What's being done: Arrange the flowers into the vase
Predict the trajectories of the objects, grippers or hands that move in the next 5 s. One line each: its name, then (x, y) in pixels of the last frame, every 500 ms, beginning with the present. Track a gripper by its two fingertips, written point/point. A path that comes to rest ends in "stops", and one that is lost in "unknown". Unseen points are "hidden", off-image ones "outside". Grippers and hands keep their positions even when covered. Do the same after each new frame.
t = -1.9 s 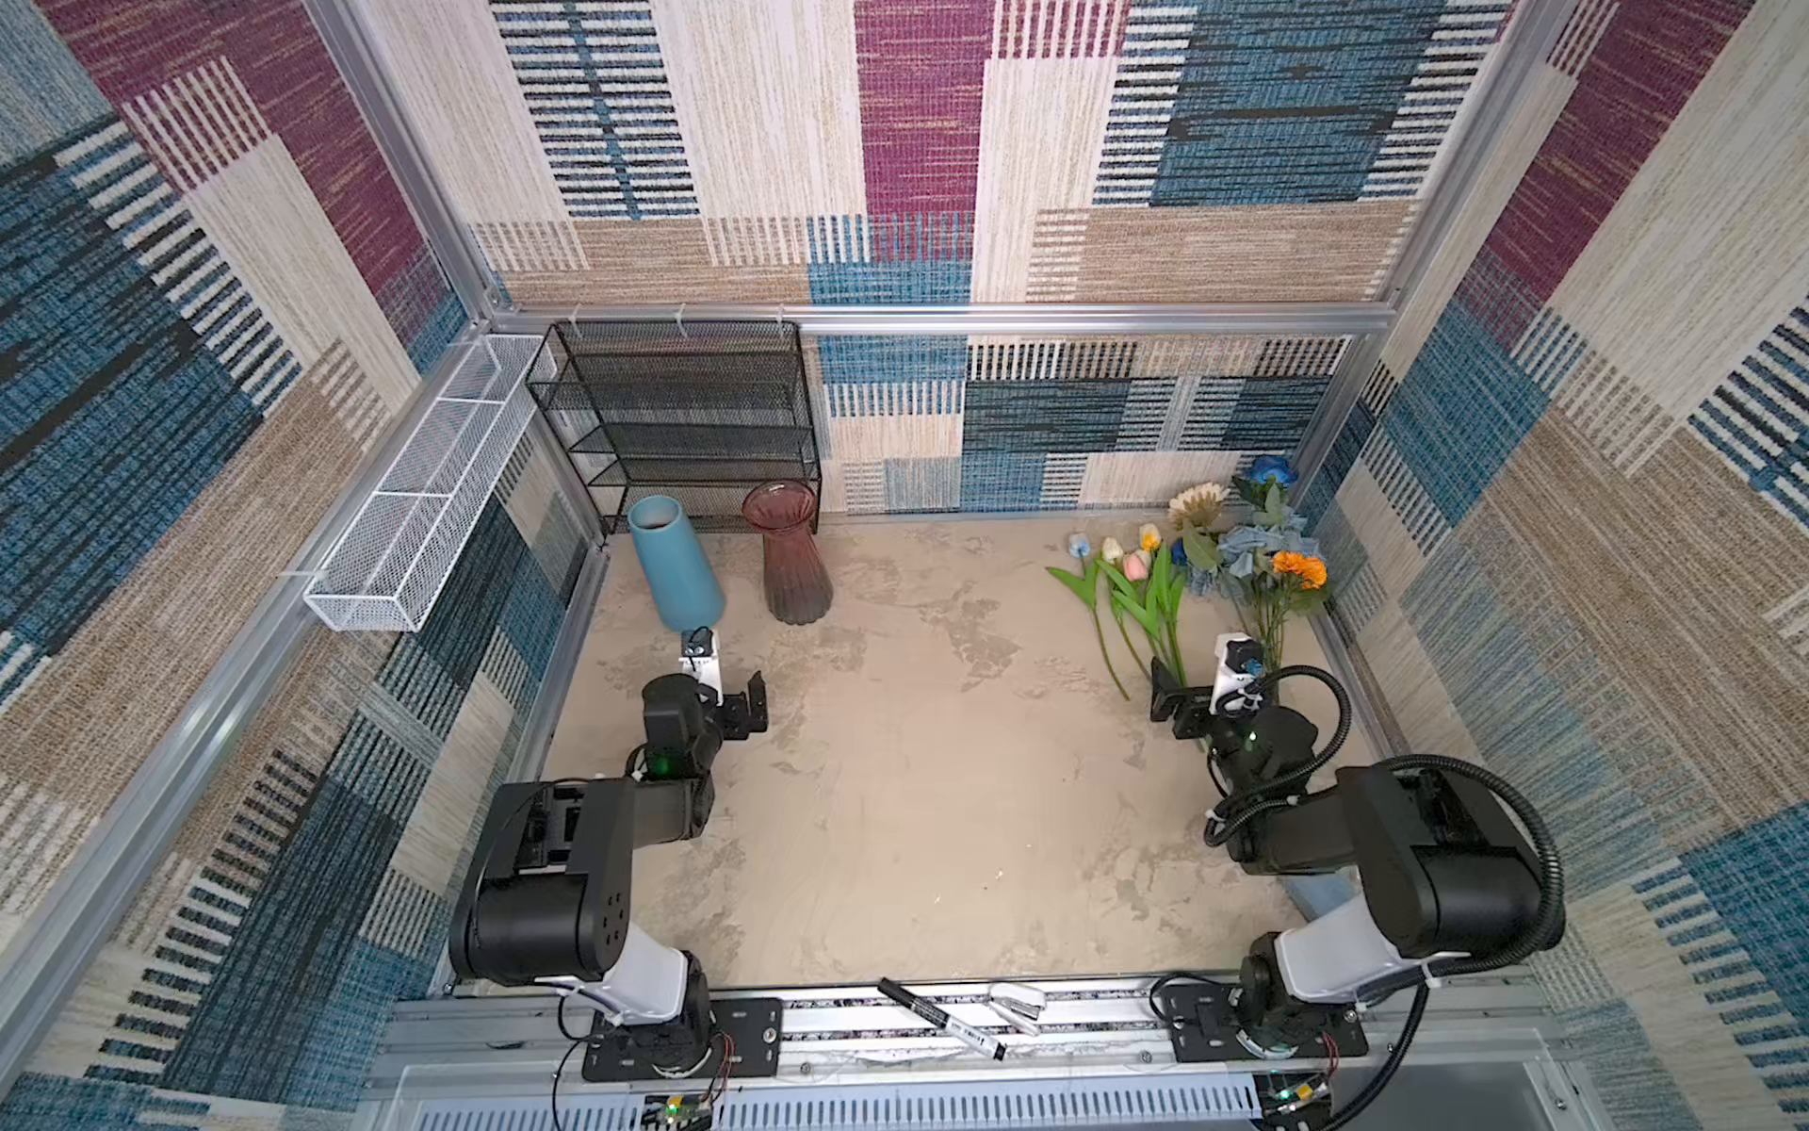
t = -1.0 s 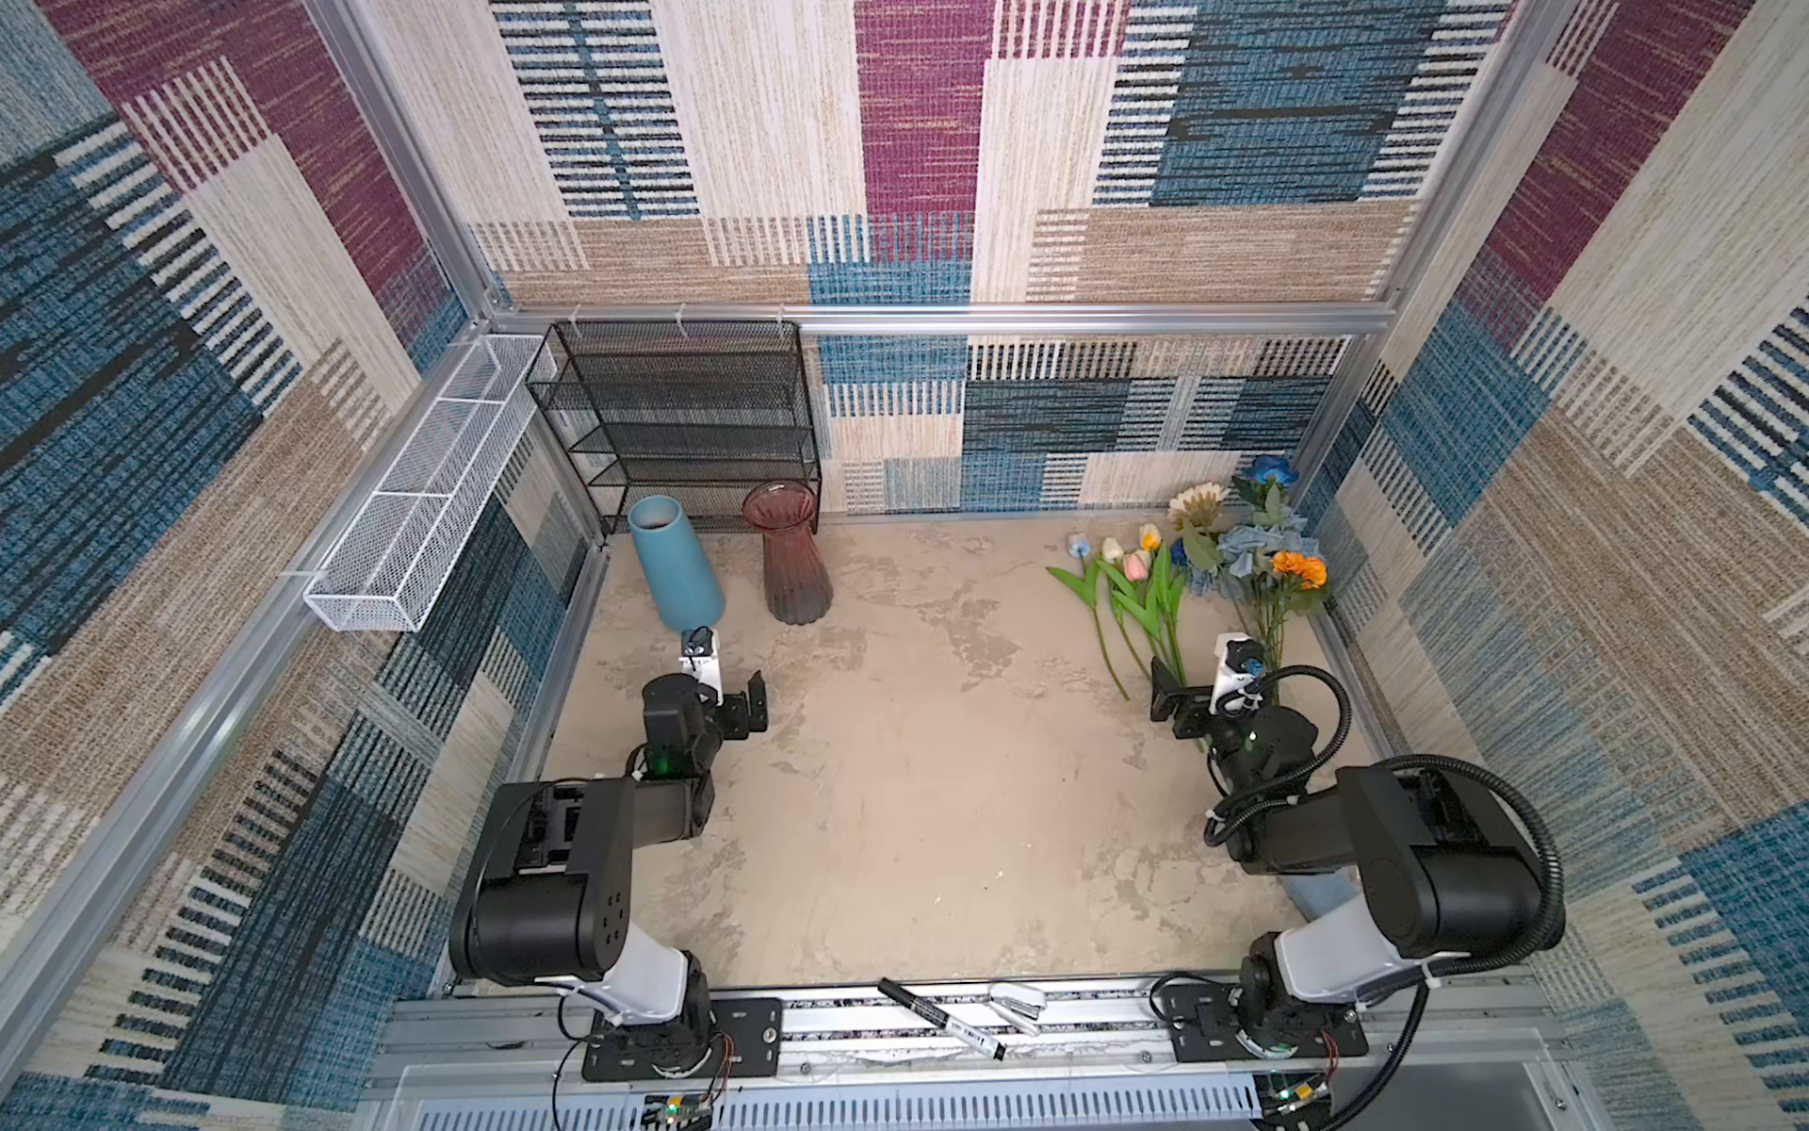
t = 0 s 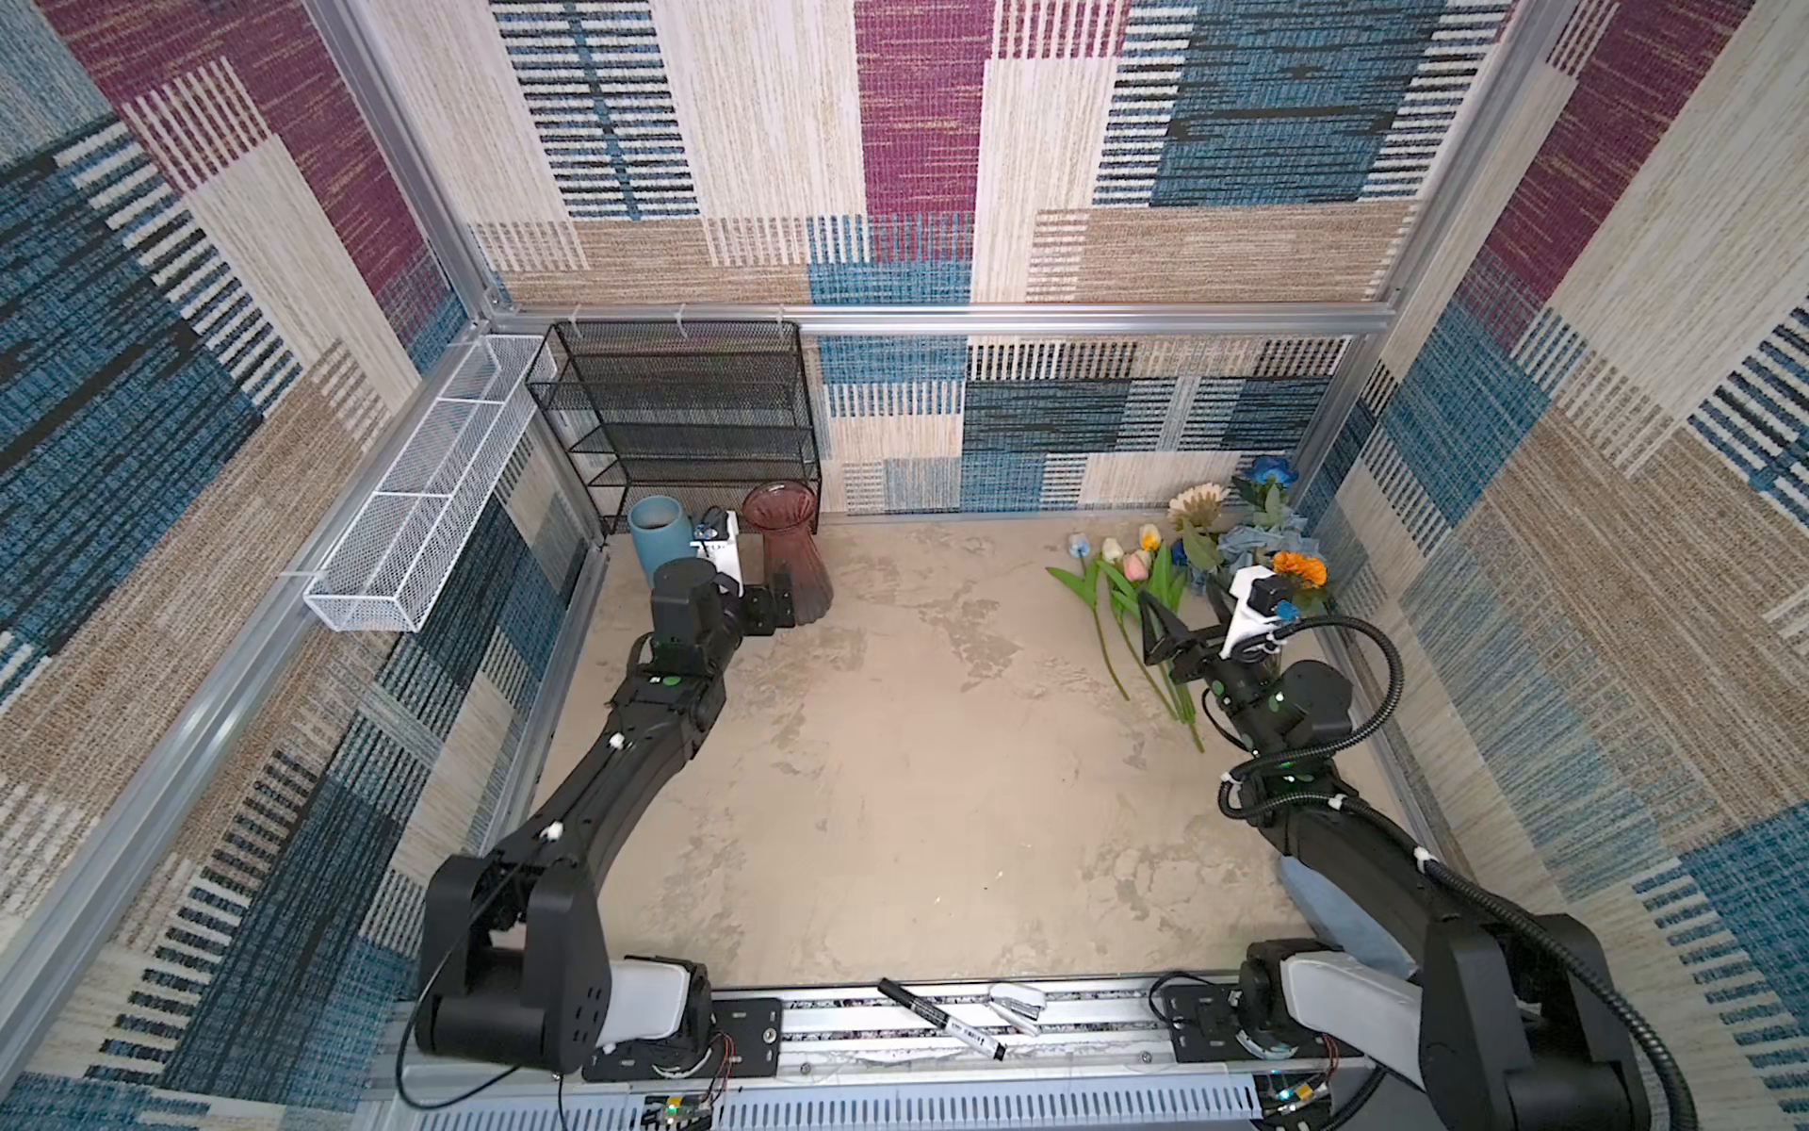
red glass vase: (791, 554) (791, 554) (791, 554) (797, 552) (803, 555) (834, 568) (907, 599) (977, 632) stops
robot's left gripper: (712, 567)/(787, 567) (761, 566)/(824, 571) (762, 522)/(826, 529) (776, 512)/(815, 517) (781, 516)/(823, 522) (820, 527)/(861, 538) (900, 555)/(939, 576) (982, 582)/(1017, 612) (990, 605)/(1023, 637) (980, 604)/(1014, 635) (961, 593)/(1013, 643)
robot's right gripper: (1144, 593)/(1208, 580) (1122, 626)/(1184, 602) (1123, 630)/(1187, 603) (1132, 626)/(1198, 598) (1151, 615)/(1217, 603) (1138, 617)/(1201, 604) (1129, 612)/(1189, 598) stops

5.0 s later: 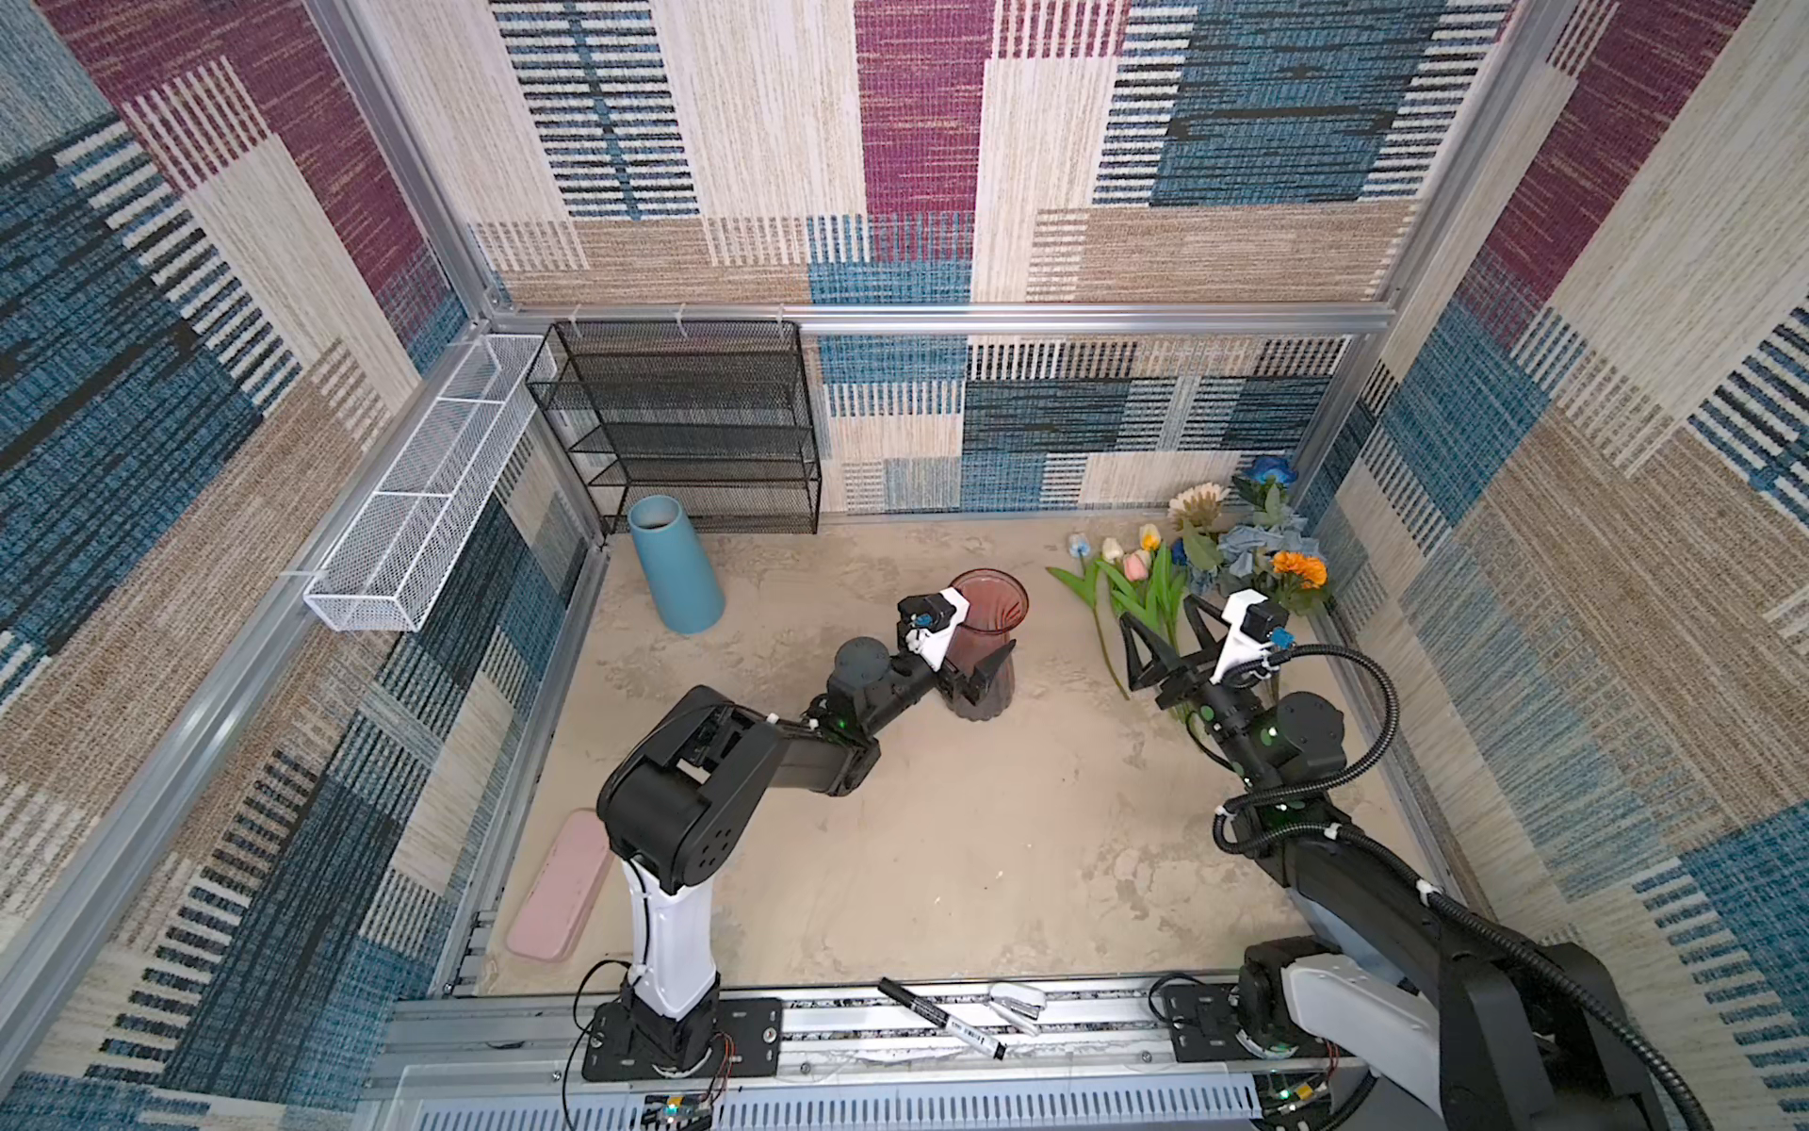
pale blue-white tulip: (1088, 602) (1088, 602) (1088, 602) (1088, 602) (1086, 602) (1067, 523) (1030, 456) (1003, 491) (1000, 536) (1004, 584) (1007, 622)
robot's left gripper: (961, 593)/(1013, 643) (911, 621)/(969, 676) (896, 687)/(949, 749) (909, 719)/(955, 783) (923, 715)/(965, 786) stops
robot's right gripper: (1124, 616)/(1185, 599) (1124, 533)/(1178, 539) (1083, 594)/(1104, 596) (1082, 616)/(1103, 616) (1089, 614)/(1096, 614) (1071, 562)/(1073, 562) (1020, 491)/(1022, 489) (993, 524)/(995, 521) (1001, 564)/(1005, 560) (1001, 599)/(1019, 581) (1002, 619)/(1040, 584)

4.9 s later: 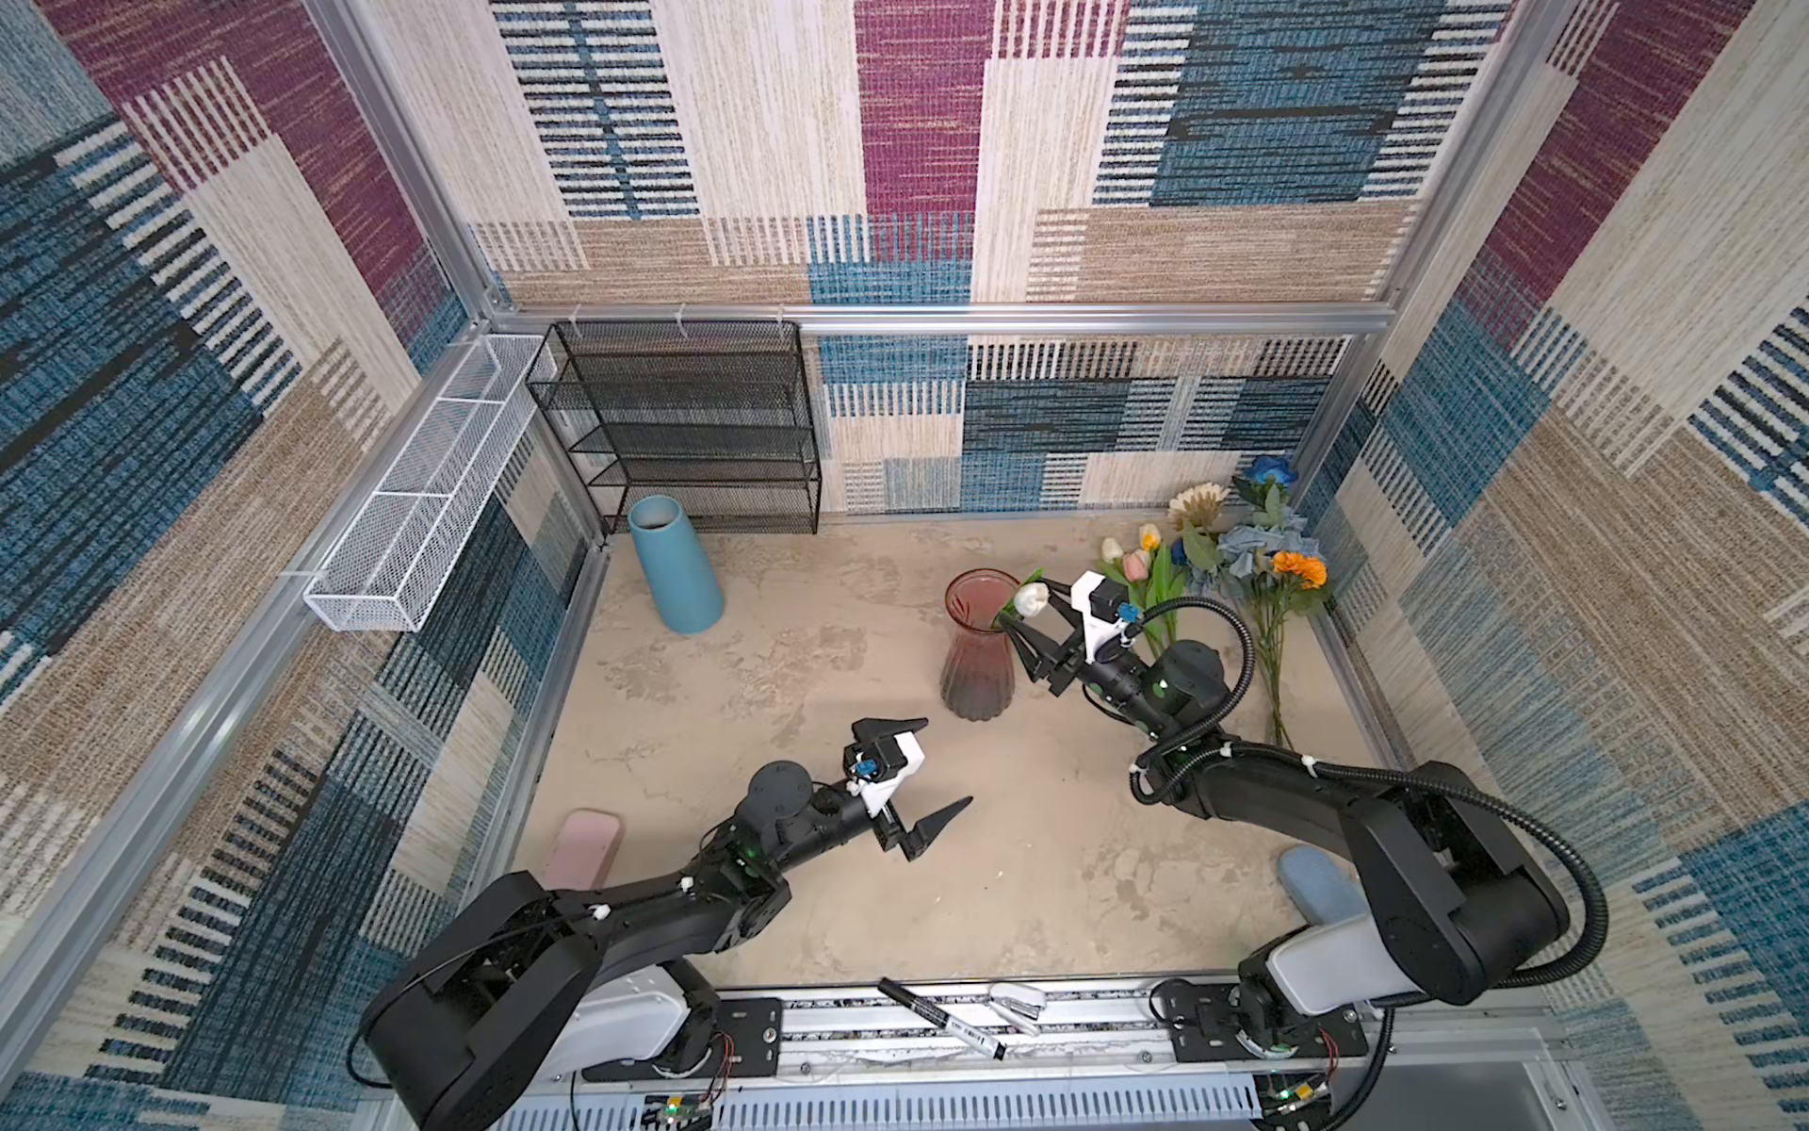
cream tulip: (1136, 616) (1136, 616) (1136, 616) (1136, 616) (1136, 616) (1136, 616) (1134, 616) (1114, 609) (1076, 586) (1078, 534) (1092, 525)
pink tulip: (1153, 633) (1153, 633) (1153, 633) (1153, 633) (1153, 633) (1153, 633) (1153, 633) (1143, 629) (1118, 626) (1105, 645) (1105, 645)
robot's right gripper: (1002, 617)/(1036, 583) (1008, 618)/(1056, 574) (1024, 614)/(1081, 568) (1050, 599)/(1118, 555) (1142, 545)/(1208, 532) (1123, 606)/(1143, 608) (1111, 637)/(1137, 639) (1091, 625)/(1093, 625) (1066, 584)/(1068, 584) (1084, 549)/(1086, 549) (1104, 514)/(1105, 514)

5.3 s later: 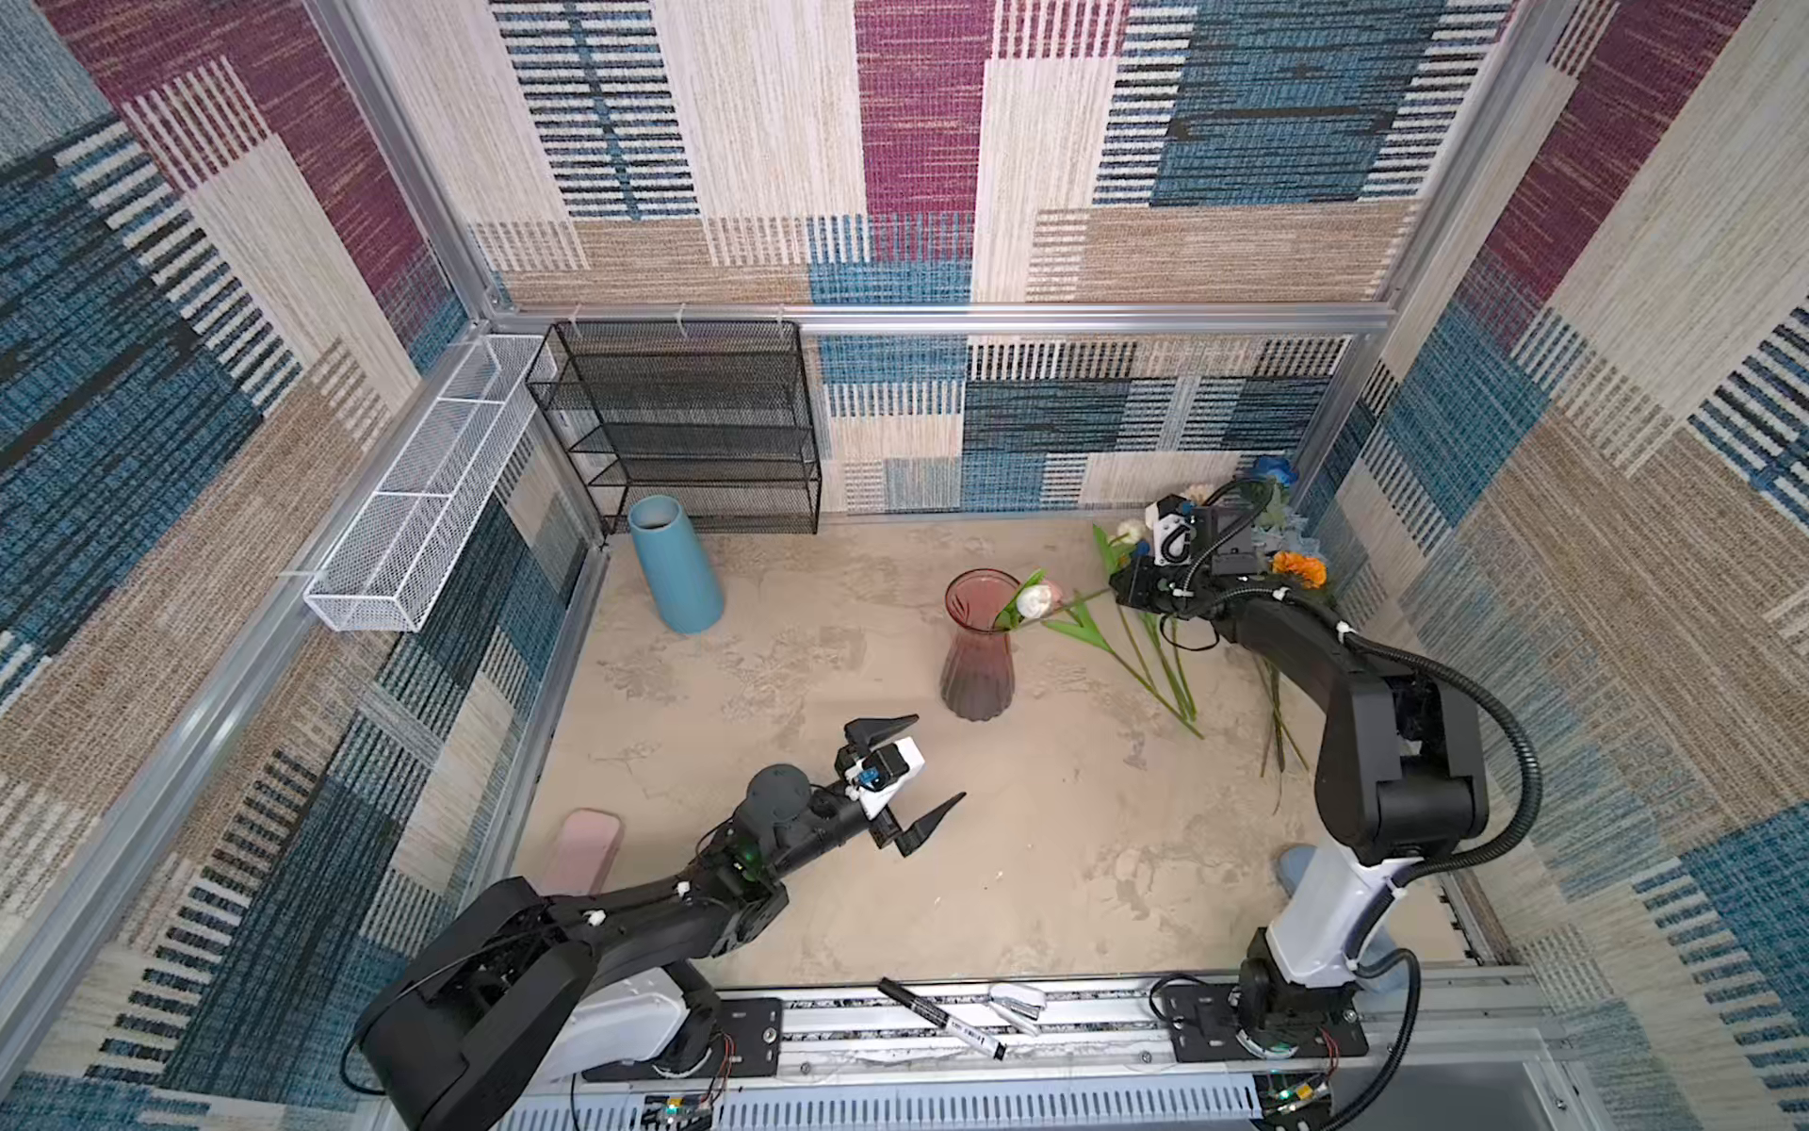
cream tulip: (1119, 574) (1113, 479) (1049, 413) (975, 410) (963, 433) (954, 455) (942, 476) (939, 523) (944, 607) (953, 631) (953, 631)
white tulip: (1173, 622) (1173, 622) (1173, 622) (1173, 622) (1173, 622) (1173, 622) (1173, 622) (1173, 622) (1153, 606) (1122, 582) (1122, 582)
robot's right gripper: (1111, 579)/(1112, 580) (1126, 510)/(1128, 510) (1035, 449)/(1035, 447) (976, 432)/(977, 430) (969, 467)/(969, 465) (961, 485)/(961, 483) (955, 497)/(955, 496) (954, 524)/(955, 508) (986, 516)/(991, 496) (1089, 491)/(1107, 489) (1087, 591)/(1102, 598)

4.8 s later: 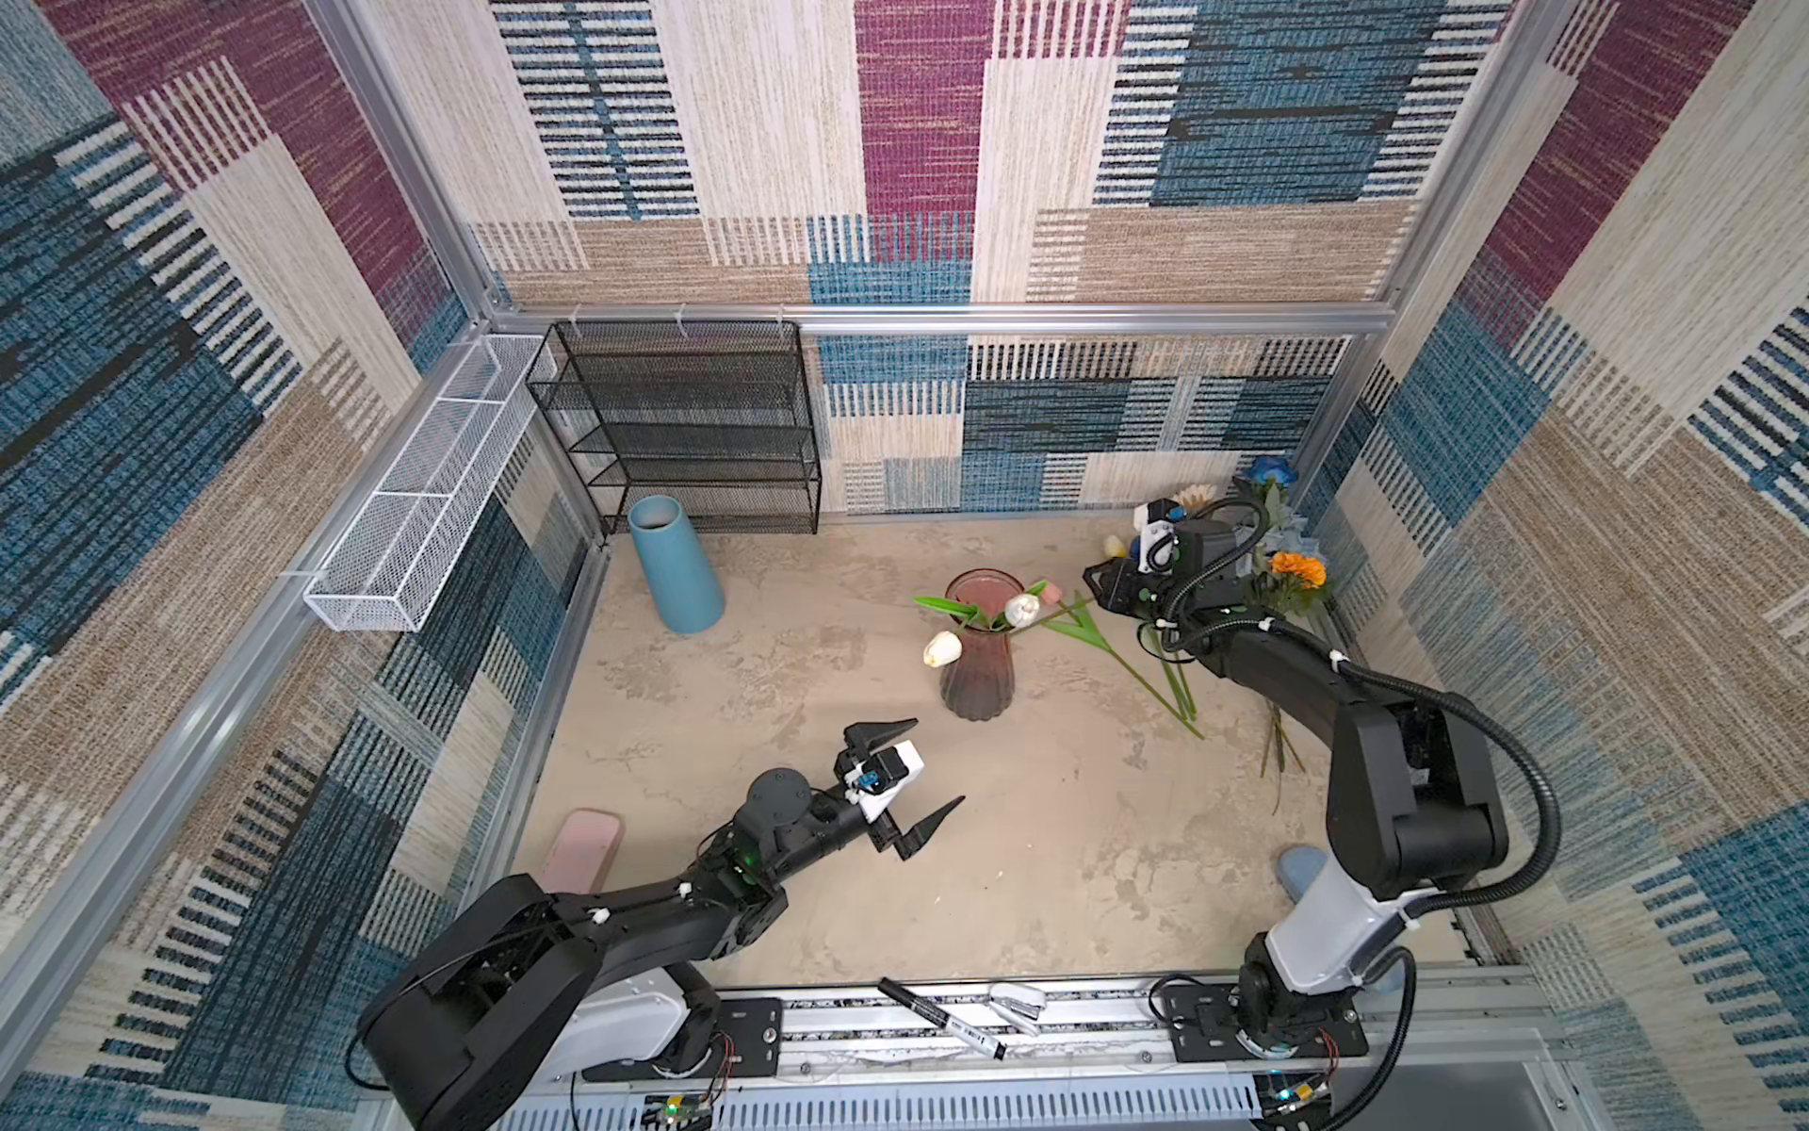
white tulip: (1122, 582) (1122, 582) (1122, 582) (1122, 582) (1111, 554) (1078, 501) (1044, 447) (1013, 417) (991, 481) (969, 544) (955, 582)
robot's right gripper: (1086, 572)/(1102, 577) (1083, 601)/(1101, 613) (1087, 592)/(1103, 608) (1087, 588)/(1095, 599) (1085, 567)/(1087, 570) (1096, 500)/(1098, 501) (1110, 387)/(1113, 387) (994, 459)/(996, 457) (980, 510)/(982, 508) (976, 523)/(1002, 500) (1089, 464)/(1125, 458)

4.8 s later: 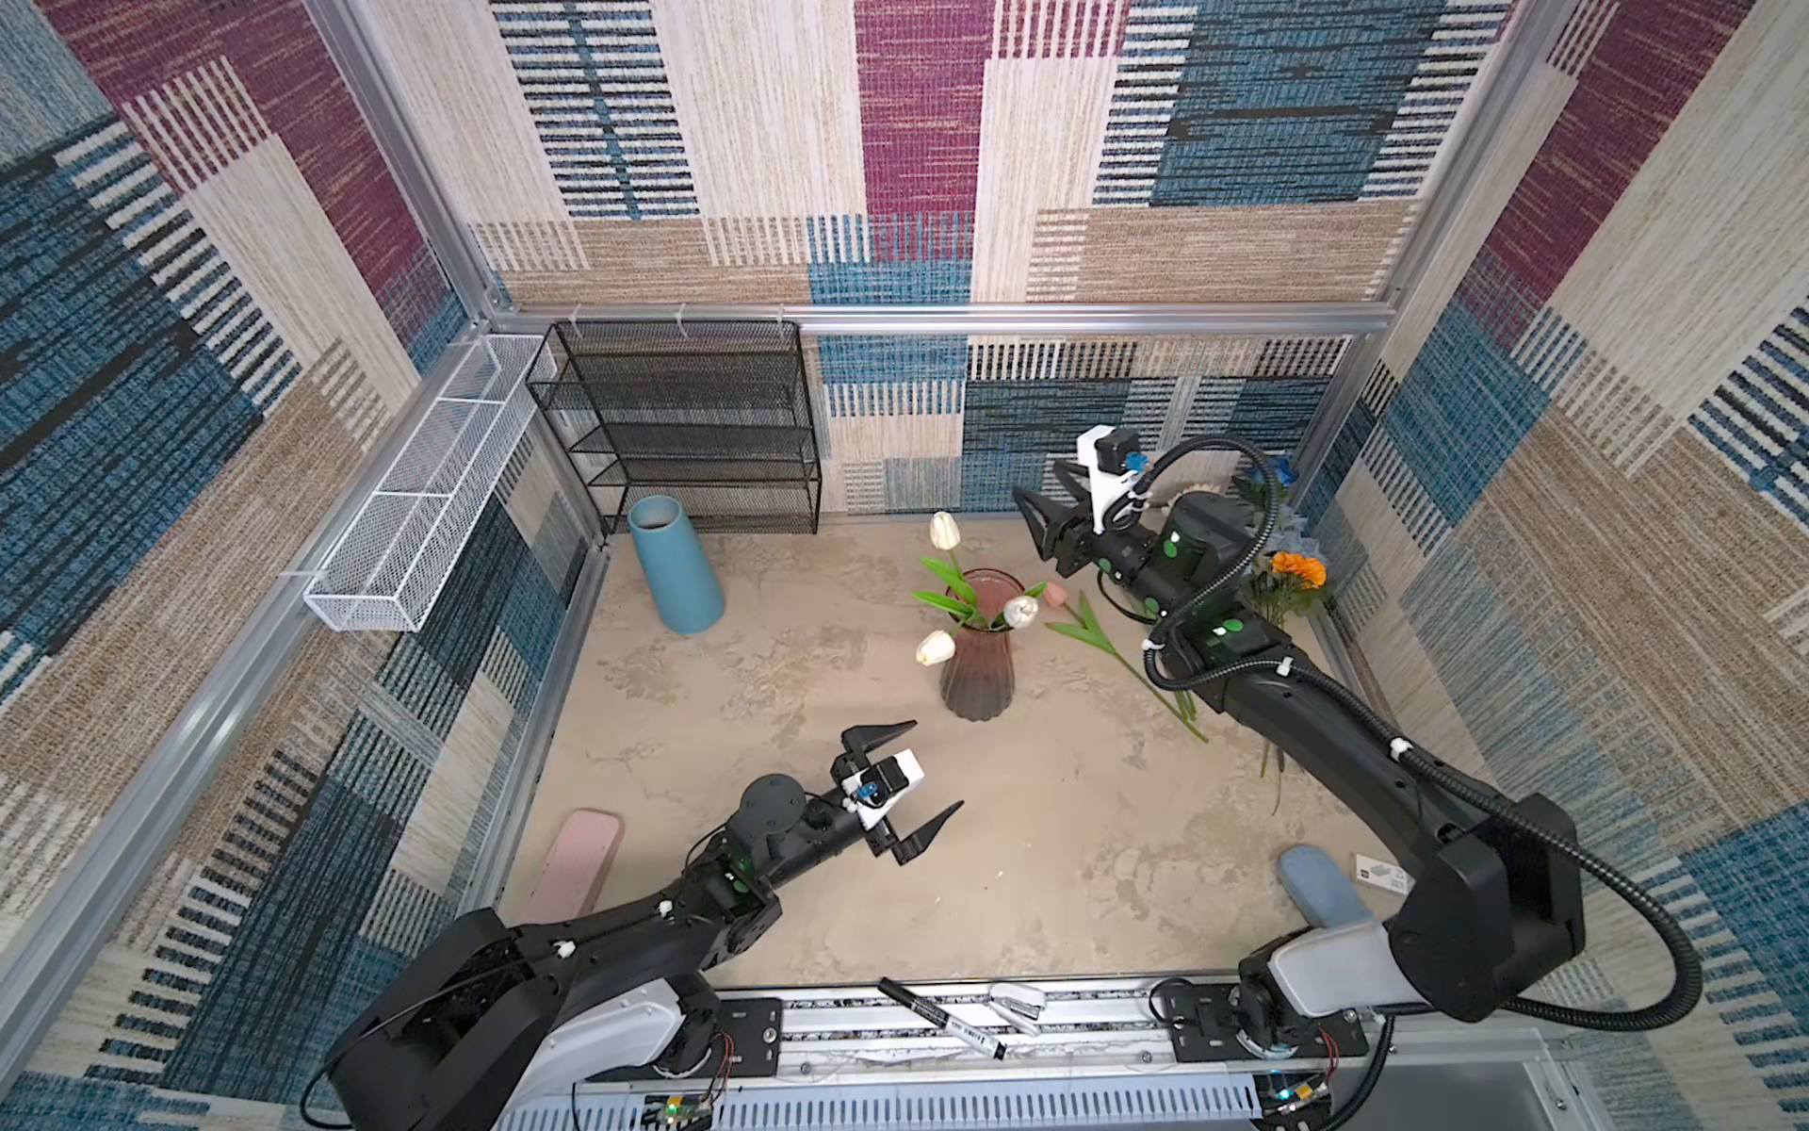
pink tulip: (1108, 647) (1108, 647) (1109, 647) (1114, 642) (1102, 569) (1090, 496) (1061, 448) (1006, 438) (993, 488) (990, 553) (985, 578)
robot's right gripper: (1017, 489)/(1057, 466) (1101, 575)/(1128, 576) (1109, 654)/(1137, 652) (1110, 651)/(1119, 650) (1068, 647)/(1070, 646) (1074, 549)/(1077, 549) (1062, 455)/(1064, 454) (1002, 447)/(1002, 445) (986, 491)/(987, 489) (984, 522)/(992, 506) (1012, 495)/(1036, 467)

